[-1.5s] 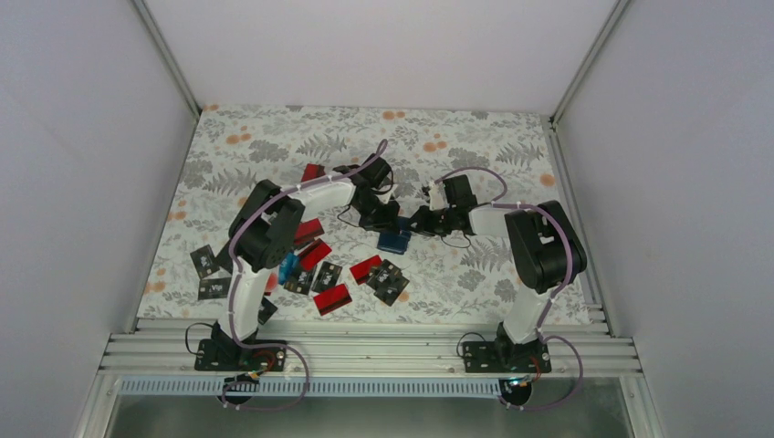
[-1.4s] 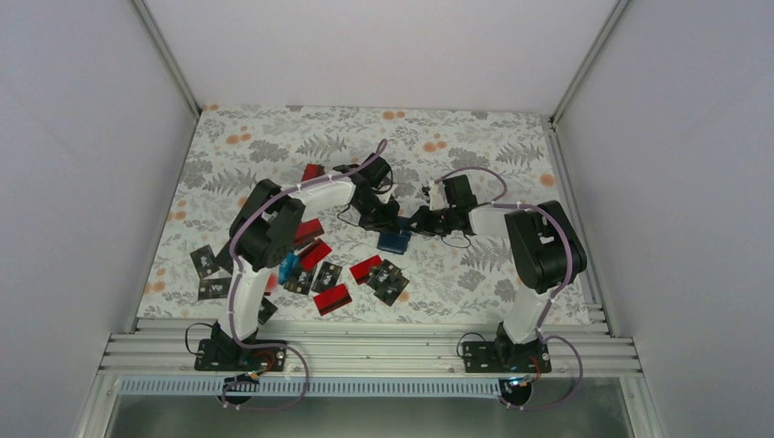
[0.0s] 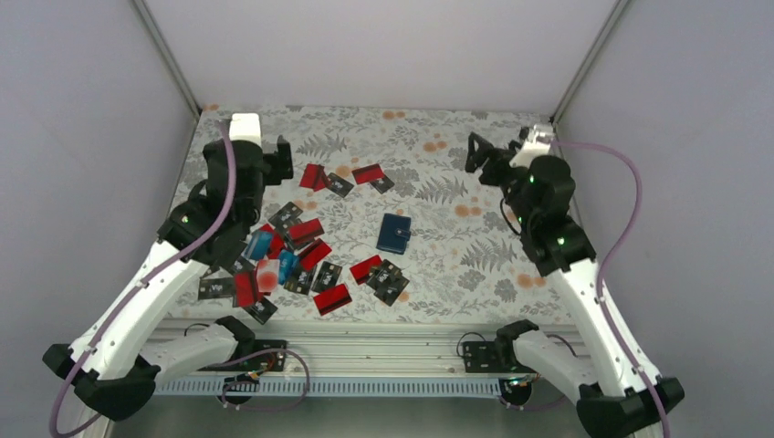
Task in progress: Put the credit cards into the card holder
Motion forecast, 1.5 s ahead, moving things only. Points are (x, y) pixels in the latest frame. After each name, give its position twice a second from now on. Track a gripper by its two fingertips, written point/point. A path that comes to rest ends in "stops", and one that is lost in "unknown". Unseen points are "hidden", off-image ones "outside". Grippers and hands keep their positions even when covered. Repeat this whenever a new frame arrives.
robot's left gripper: (231, 139)/(282, 139) (224, 189)/(266, 188) (230, 199)/(268, 198) (232, 186)/(269, 188)
robot's right gripper: (472, 135)/(512, 143) (478, 182)/(518, 187) (475, 193)/(511, 194) (476, 187)/(511, 186)

